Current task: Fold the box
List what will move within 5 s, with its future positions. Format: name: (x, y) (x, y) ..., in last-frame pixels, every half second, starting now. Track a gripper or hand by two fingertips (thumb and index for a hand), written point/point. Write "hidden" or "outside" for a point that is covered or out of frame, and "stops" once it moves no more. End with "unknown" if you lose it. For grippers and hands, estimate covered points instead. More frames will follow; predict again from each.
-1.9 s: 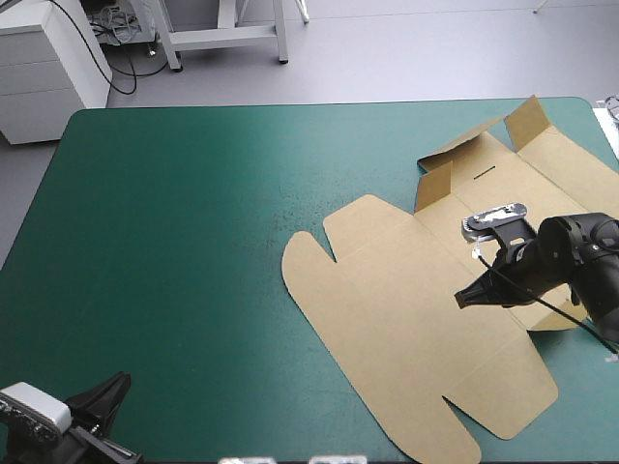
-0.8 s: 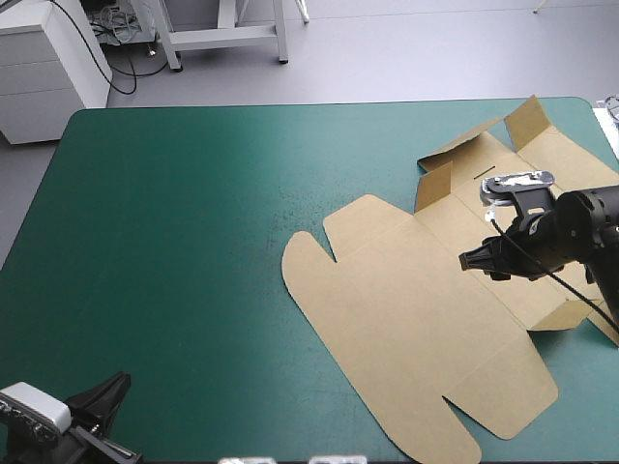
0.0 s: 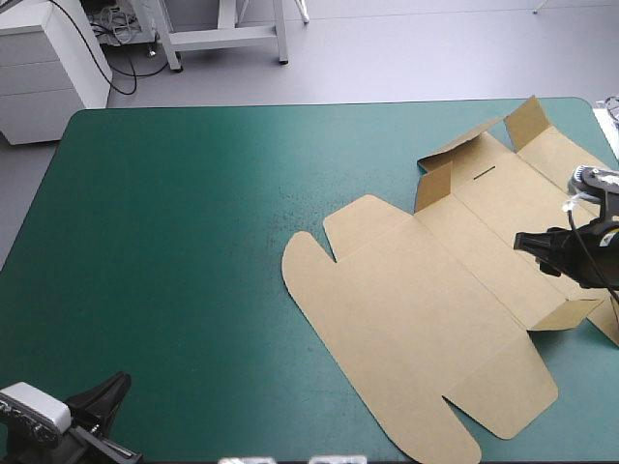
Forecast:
brown cardboard box: (462, 278) (462, 278) (462, 278) (462, 278) (462, 278) (462, 278) (463, 279) (464, 280) (468, 282) (468, 279) (445, 282)
right gripper: (545, 272)/(548, 266) (541, 299)/(546, 292) (549, 301)/(555, 293) (575, 303)/(582, 293) (570, 326)/(580, 317) (569, 313)/(581, 315) (563, 313)/(575, 316) (557, 313)/(569, 317) (563, 307)/(571, 311) (563, 278)/(570, 281) (513, 242)/(519, 243)
person's hand: outside outside (99, 71)/(96, 83) (169, 102)/(161, 111) outside outside outside outside outside outside outside

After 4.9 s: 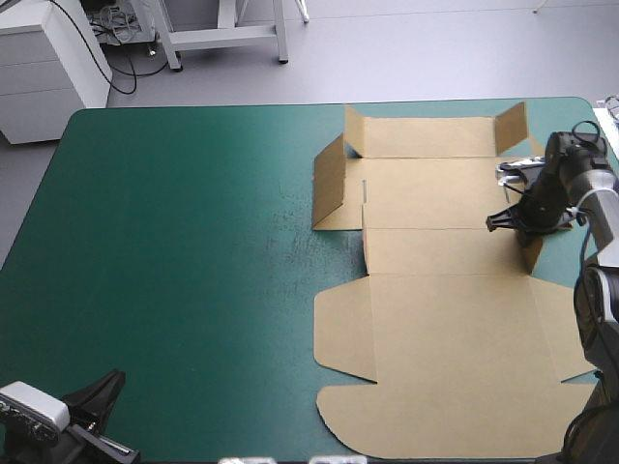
brown cardboard box: (452, 280) (394, 295) (352, 314) (326, 328) stops
left gripper: (124, 375)/(117, 370) (128, 377)/(121, 371) (132, 378)/(125, 373) (132, 378)/(125, 373) (132, 378)/(125, 373) (132, 378)/(125, 373) (133, 379)/(126, 374) (134, 379)/(127, 374) (141, 379)/(123, 370) (148, 380)/(119, 366) (155, 378)/(116, 360)
right gripper: (522, 244)/(529, 245) (441, 233)/(446, 229) (390, 237)/(394, 232) (336, 244)/(337, 238) (331, 237)/(332, 230) (344, 232)/(347, 224) (382, 228)/(391, 218) (420, 226)/(435, 213) (438, 273)/(449, 262) (456, 320)/(464, 312) (473, 364)/(478, 359)

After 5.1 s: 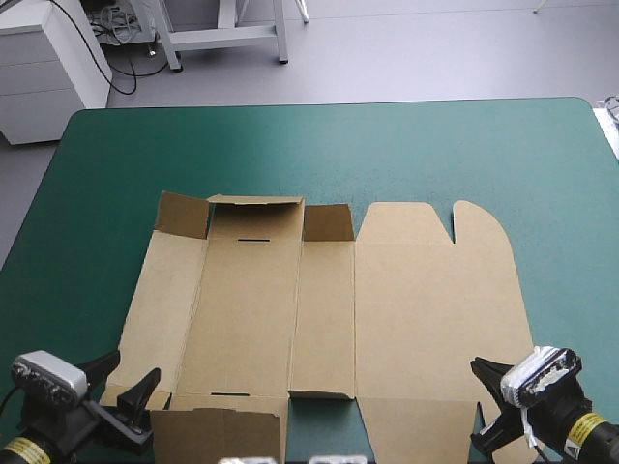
left gripper: (158, 372)/(118, 354) (166, 327)/(129, 311) (176, 292)/(154, 287) (162, 285)/(144, 288) (149, 278)/(134, 290) (136, 273)/(124, 291) (138, 289)/(128, 296) (137, 300)/(126, 304) (149, 321)/(135, 323) (165, 329)/(152, 332) (178, 335)/(168, 337)

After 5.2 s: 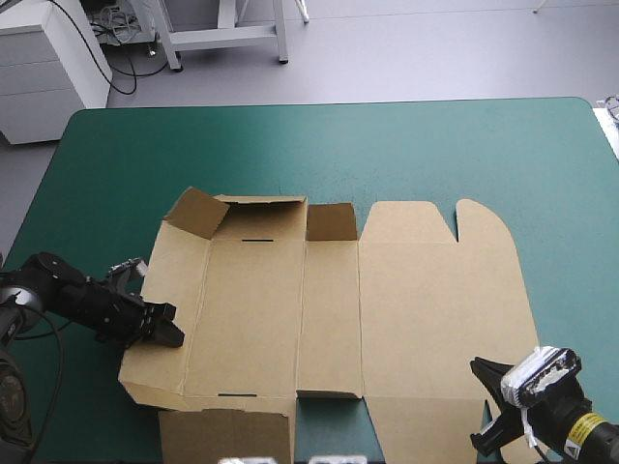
brown cardboard box: (335, 325) (319, 319) (303, 313) (300, 307) (314, 304) (326, 316) (325, 322) (325, 323) (325, 323) (326, 323) (330, 325)
left gripper: (183, 339)/(175, 339) (164, 301)/(157, 300) (145, 264)/(139, 261) (163, 226)/(157, 222) (220, 194)/(216, 188) (279, 200)/(277, 195) (280, 204)/(277, 211) (280, 204)/(277, 213) (280, 204)/(277, 213) (281, 204)/(278, 213) (289, 203)/(285, 212)
right gripper: (472, 364)/(477, 359) (472, 364)/(477, 359) (472, 364)/(477, 359) (472, 364)/(477, 359) (473, 364)/(478, 358) (475, 362)/(481, 355) (471, 364)/(495, 347) (474, 358)/(505, 339) (494, 320)/(530, 305) (462, 258)/(499, 248) (458, 234)/(493, 228)

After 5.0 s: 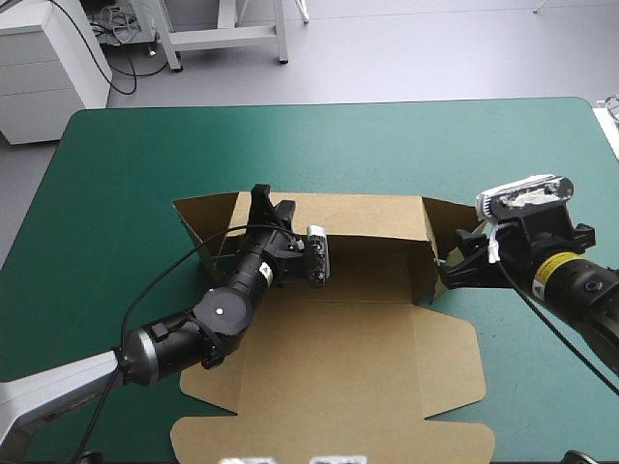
brown cardboard box: (330, 325) (330, 325) (330, 325) (330, 325) (330, 324) (331, 321) (328, 322) (320, 323) (315, 324) stops
left gripper: (289, 203)/(285, 212) (289, 203)/(285, 212) (289, 203)/(285, 212) (289, 204)/(285, 213) (290, 203)/(286, 211) (292, 200)/(288, 209) (291, 199)/(287, 208) (291, 199)/(287, 208) (291, 198)/(287, 207) (290, 188)/(286, 198) (295, 188)/(292, 198)
right gripper: (458, 233)/(493, 227) (454, 201)/(487, 201) (473, 192)/(481, 184) (464, 171)/(470, 166) (457, 177)/(463, 173) (451, 193)/(458, 191) (453, 214)/(460, 211) (463, 235)/(469, 232) (470, 243)/(476, 239) (497, 204)/(502, 199) (489, 217)/(494, 213)

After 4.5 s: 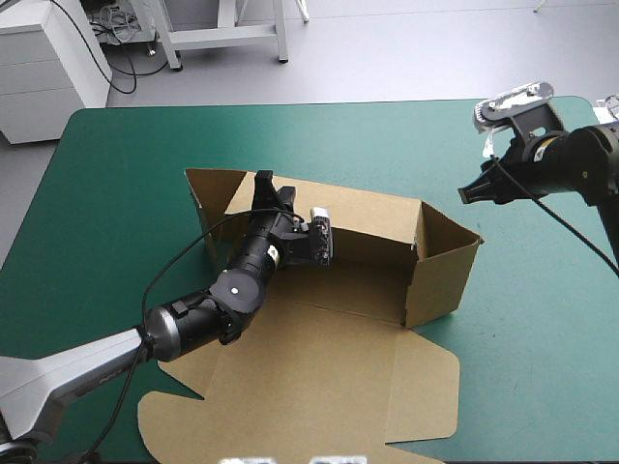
brown cardboard box: (313, 320) (316, 320) (318, 320) (315, 321) (312, 321) (308, 320) (308, 320) (309, 320) (317, 319) (338, 317) (356, 313)
left gripper: (289, 188)/(285, 198) (295, 188)/(291, 198) (301, 188)/(297, 198) (305, 188)/(301, 198) (305, 188)/(301, 198) (303, 188)/(299, 197) (303, 188)/(299, 198) (303, 188)/(299, 198) (306, 186)/(302, 196) (321, 191)/(314, 215) (332, 216)/(321, 254)
right gripper: (497, 203)/(503, 198) (489, 216)/(495, 212) (481, 230)/(487, 226) (473, 263)/(478, 259) (430, 295)/(432, 290) (407, 287)/(409, 280) (404, 278)/(409, 273) (407, 272)/(416, 269) (414, 266)/(425, 264) (429, 253)/(438, 251) (443, 242)/(451, 240)

